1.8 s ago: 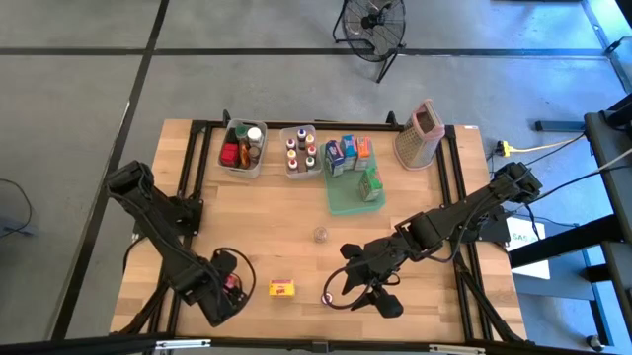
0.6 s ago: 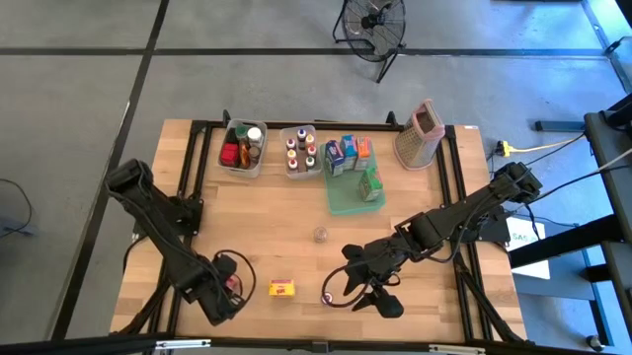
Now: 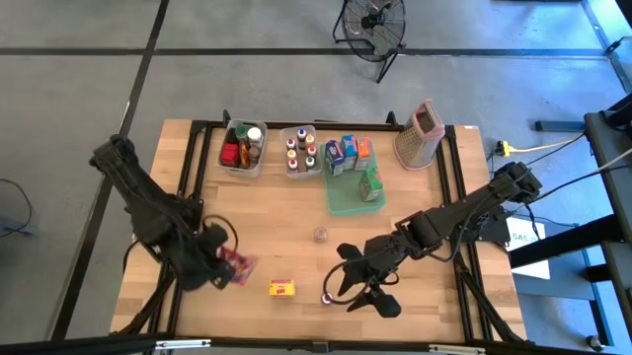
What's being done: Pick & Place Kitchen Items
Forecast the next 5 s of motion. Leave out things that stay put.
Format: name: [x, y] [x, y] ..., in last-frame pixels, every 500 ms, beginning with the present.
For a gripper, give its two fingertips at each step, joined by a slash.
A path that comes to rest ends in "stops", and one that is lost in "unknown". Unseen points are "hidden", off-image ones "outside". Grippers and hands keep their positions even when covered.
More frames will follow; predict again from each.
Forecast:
red carton: [235, 266] [250, 219] [278, 206] [285, 205] [292, 203] stops
robot's left gripper: [220, 272]/[225, 276] [235, 225]/[238, 230] [265, 205]/[264, 214] [280, 201]/[278, 208] [284, 200]/[283, 207] [284, 200]/[282, 208] [282, 201]/[280, 208] [281, 201]/[280, 208] [281, 200]/[280, 208] [281, 201]/[280, 208] [283, 194]/[282, 206]
robot's right gripper: [347, 311]/[339, 296] [327, 282]/[320, 267] [305, 218]/[302, 201] [306, 208]/[306, 184] [295, 204]/[300, 182] [294, 205]/[300, 181] [287, 208]/[292, 185] [286, 208]/[290, 186] [286, 209]/[289, 189] [286, 206]/[288, 197] [286, 205]/[288, 197]

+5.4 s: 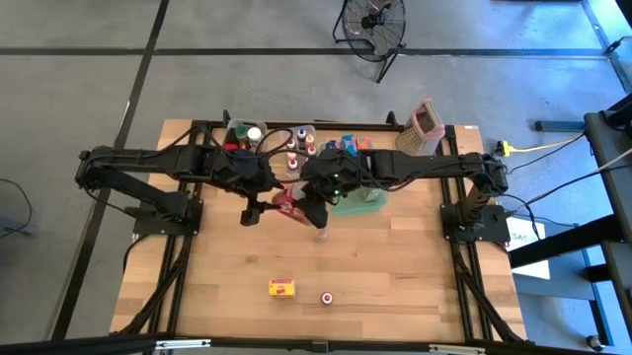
red carton: [297, 205] [351, 205] [372, 196] [388, 203] [378, 190] [367, 178] [359, 178] [352, 177] stops
robot's left gripper: [284, 188]/[281, 206] [264, 184]/[262, 202] [253, 182]/[251, 200] [246, 184]/[244, 202] [241, 189]/[240, 206] [240, 178]/[240, 195] [242, 174]/[243, 191] [248, 178]/[247, 194] [244, 174]/[243, 190] [247, 179]/[246, 194] [247, 181]/[246, 197]
robot's right gripper: [291, 208]/[293, 200] [343, 203]/[344, 196] [375, 192]/[380, 185] [387, 207]/[394, 201] [383, 188]/[391, 183] [363, 178]/[371, 175] [351, 174]/[359, 170] [346, 179]/[353, 175] [349, 176]/[356, 173] stops

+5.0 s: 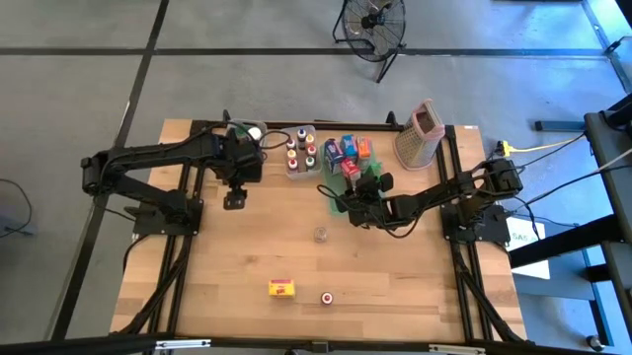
red carton: [353, 176] [349, 178] [354, 183] [359, 186] stops
robot's left gripper: [247, 181]/[246, 197] [243, 177]/[243, 192] [243, 178]/[244, 193] [244, 181]/[245, 196] [247, 191]/[249, 204] [259, 202]/[258, 216] [279, 216]/[277, 232] [294, 234]/[293, 252] [311, 246]/[312, 265] [321, 217]/[323, 237] [319, 222]/[319, 240]
robot's right gripper: [347, 177]/[358, 172] [342, 178]/[354, 172] [342, 178]/[353, 172] [345, 170]/[357, 163] [336, 186]/[343, 172] [341, 227]/[340, 212] [354, 259]/[348, 243] [375, 292]/[364, 276] [389, 309]/[376, 293] [400, 321]/[386, 305] [400, 320]/[387, 304]

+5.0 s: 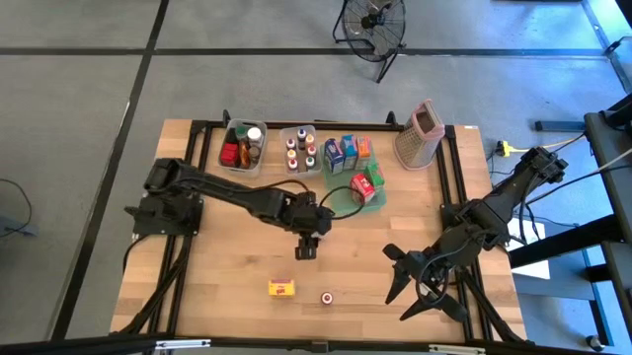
robot's left gripper: [319, 222]/[319, 240] [320, 227]/[320, 244] [324, 226]/[325, 242] [321, 225]/[321, 241] [321, 228]/[321, 243] [321, 230]/[321, 241] [320, 231]/[320, 242] [307, 222]/[308, 233] [271, 180]/[276, 191] [251, 164]/[259, 171] [242, 151]/[251, 157]
robot's right gripper: [400, 320]/[387, 304] [399, 318]/[386, 302] [399, 318]/[386, 302] [399, 318]/[386, 302] [398, 317]/[385, 301] [396, 315]/[384, 299] [395, 314]/[383, 298] [394, 313]/[382, 297] [392, 311]/[379, 295] [385, 305]/[374, 289] [377, 296]/[366, 279]

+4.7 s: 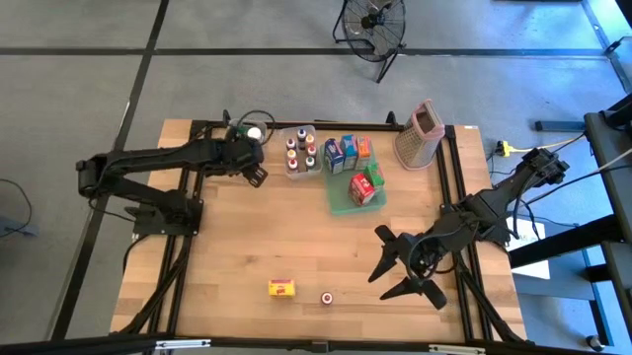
robot's left gripper: [246, 159]/[254, 166] [250, 150]/[259, 156] [249, 153]/[258, 159] [245, 160]/[254, 166] [248, 162]/[260, 169] [248, 157]/[260, 164] [265, 156]/[270, 166] [267, 182]/[265, 195] [264, 201]/[258, 217] [265, 205]/[259, 222] [265, 207]/[258, 223]
robot's right gripper: [381, 300]/[369, 283] [375, 293]/[365, 276] [375, 293]/[365, 276] [374, 291]/[364, 275] [372, 287]/[362, 271] [371, 285]/[361, 269] [364, 275]/[354, 259] [349, 249]/[345, 233] [335, 252]/[333, 237] [330, 250]/[329, 235] [329, 246]/[328, 232]

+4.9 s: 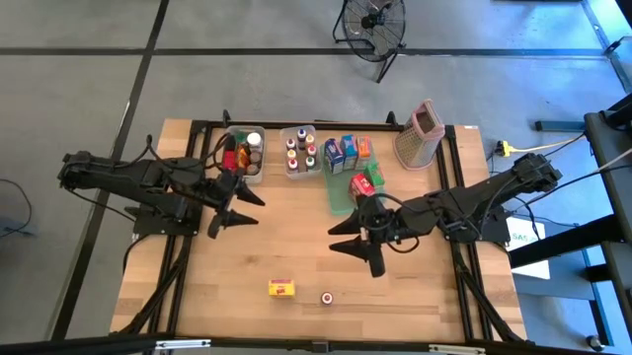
robot's left gripper: [265, 206]/[259, 222] [266, 205]/[258, 223] [268, 199]/[262, 217] [256, 214]/[245, 233] [258, 209]/[247, 230] [265, 228]/[250, 253] [266, 252]/[255, 276] [265, 272]/[257, 296] [273, 276]/[268, 301] [277, 276]/[273, 300] [277, 279]/[275, 293]
robot's right gripper: [329, 247]/[328, 233] [328, 242]/[328, 228] [328, 242]/[328, 228] [330, 251]/[329, 237] [337, 265]/[334, 250] [336, 264]/[334, 249] [338, 268]/[336, 253] [346, 283]/[342, 268] [346, 283]/[343, 269] [343, 285]/[339, 271] [337, 291]/[333, 275]

